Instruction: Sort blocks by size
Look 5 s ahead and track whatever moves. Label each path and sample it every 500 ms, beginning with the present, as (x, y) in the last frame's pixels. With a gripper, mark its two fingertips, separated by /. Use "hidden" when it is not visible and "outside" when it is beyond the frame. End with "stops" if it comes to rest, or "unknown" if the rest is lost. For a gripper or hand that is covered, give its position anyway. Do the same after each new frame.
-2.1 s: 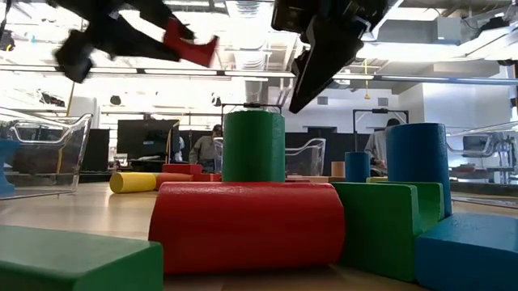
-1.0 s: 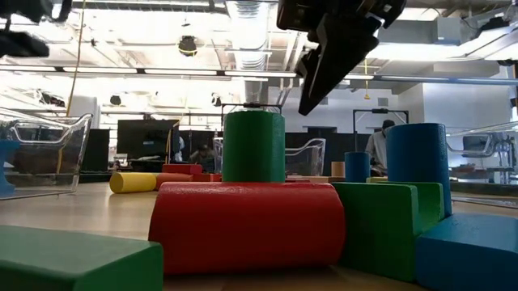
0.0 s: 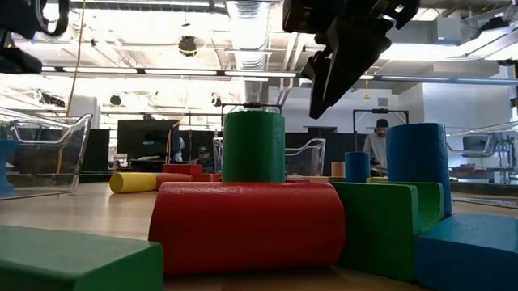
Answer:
orange cylinder block: (176, 182) (176, 182) (176, 182) (176, 182) (176, 182) (176, 182) (176, 182) (176, 182) (183, 182) stops
robot's left gripper: outside (67, 57)/(32, 51) (132, 66)/(116, 69) (155, 81)/(138, 80) (167, 114)/(148, 116) (184, 155)/(169, 158) (184, 157)/(169, 158) (184, 156)/(170, 157) (186, 174)/(173, 176) (177, 175)/(175, 176) (170, 172)/(168, 172)
robot's right gripper: (329, 103)/(312, 117) (340, 106)/(322, 120) (351, 106)/(330, 121) (384, 93)/(349, 113) (390, 85)/(351, 107) (382, 82)/(345, 104) (377, 80)/(341, 102) (372, 83)/(338, 103) stops

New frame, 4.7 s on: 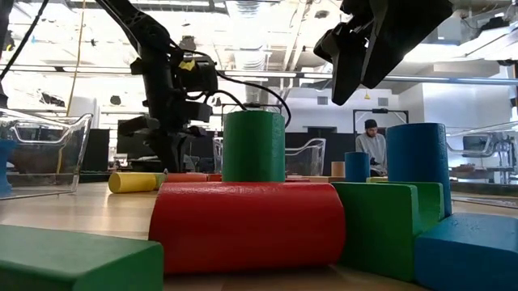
small red rectangular block: hidden hidden hidden hidden hidden (201, 139) (202, 50) (203, 17) (211, 19) (219, 21) (220, 21)
robot's left gripper: (175, 176)/(175, 176) (174, 168)/(170, 169) (194, 165)/(191, 166) (195, 186)/(192, 188) (192, 187)/(191, 187) (201, 144)/(199, 144) (202, 55)/(199, 54) (206, 29)/(201, 28) (212, 27)/(208, 26) (225, 32)/(221, 32) (226, 31)/(222, 30)
robot's right gripper: (372, 83)/(338, 102) (372, 83)/(338, 102) (379, 81)/(341, 101) (378, 81)/(341, 101) (373, 84)/(338, 101) (348, 95)/(323, 102) (295, 87)/(284, 89) (239, 57)/(243, 56) (217, 4)/(227, 4) (216, 2)/(224, 2) (221, 10)/(227, 10)

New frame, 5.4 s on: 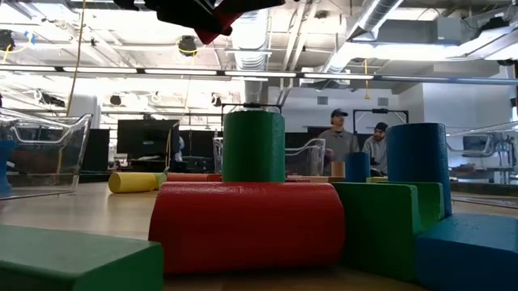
small red rectangular block: (219, 20) (219, 20) (240, 53) (268, 90) hidden hidden hidden hidden hidden hidden hidden
robot's left gripper: (226, 30)/(222, 29) (224, 32)/(220, 31) (202, 56)/(193, 57) (175, 34)/(165, 29) (171, 69)/(157, 66) (175, 70)/(161, 66) (176, 68)/(163, 64) (173, 70)/(157, 65) (172, 71)/(156, 66) (172, 71)/(156, 66) (176, 73)/(161, 70)
robot's right gripper: (223, 14)/(228, 13) (224, 14)/(228, 13) (245, 48)/(248, 45) (276, 87)/(279, 85) (266, 114)/(269, 116) (261, 120)/(264, 122) (263, 122)/(271, 128) (260, 124)/(267, 129) (268, 109)/(272, 114) (304, 78)/(298, 88) (413, 45)/(379, 66)

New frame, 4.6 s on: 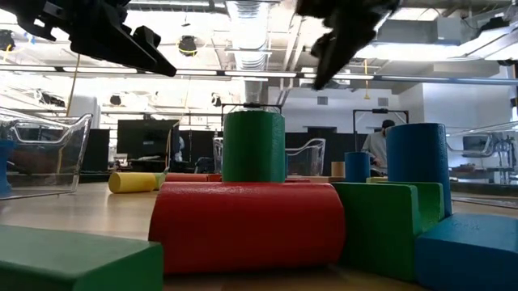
orange cylinder block: (187, 183) (187, 183) (187, 183) (187, 183) (189, 183) (205, 156) (205, 40) (205, 32) (207, 24) (209, 16) (211, 10)
robot's left gripper: (172, 71)/(156, 66) (178, 76)/(164, 73) (192, 144)/(186, 149) (190, 187)/(185, 193) (190, 194)/(185, 197) (215, 159)/(209, 159) (217, 49)/(203, 39) (218, 41)/(203, 30) (223, 18)/(208, 5) (225, 19)/(209, 7) (228, 10)/outside
robot's right gripper: (328, 77)/(316, 89) (421, 40)/(385, 60) (417, 36)/(383, 54) (409, 38)/(378, 54) (401, 39)/(373, 54) (380, 33)/(356, 46) outside outside outside outside outside

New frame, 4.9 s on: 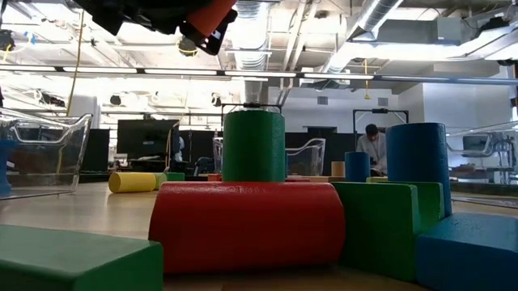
orange cylinder block: (210, 11) (211, 9) (227, 19) (330, 32) (470, 68) hidden hidden (496, 188) (492, 188) stops
robot's left gripper: (228, 12)/outside (228, 9)/outside (233, 23)/outside (216, 65)/(190, 43) (190, 105)/(159, 89) (194, 98)/(162, 81) stops
robot's right gripper: outside outside (228, 1)/(226, 3) (328, 18)/(319, 20) (488, 63)/(477, 61) outside outside outside (502, 103)/(489, 94) (439, 103)/(432, 96) (381, 108)/(379, 103)

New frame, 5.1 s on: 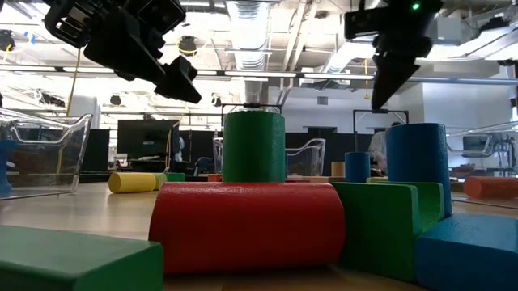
flat orange plank block: hidden hidden hidden hidden hidden hidden (354, 163) (330, 117) (298, 71) (271, 53) (258, 46)
robot's left gripper: (194, 98)/(163, 80) (193, 99)/(161, 82) (193, 99)/(162, 82) (196, 100)/(166, 84) (196, 99)/(166, 84) (195, 100)/(165, 85) (199, 101)/(171, 88) (224, 84)/(208, 89) (242, 46)/(230, 61) (247, 24)/(233, 42) (245, 30)/(230, 48)
robot's right gripper: (374, 110)/(373, 105) (366, 135)/(367, 134) (378, 160)/(374, 158) (367, 170)/(366, 167) (371, 187)/(370, 185) (374, 206)/(371, 201) (353, 172)/(351, 171) (324, 119)/(321, 122) (291, 51)/(286, 62) (264, 43)/(260, 56) (256, 42)/(252, 55)

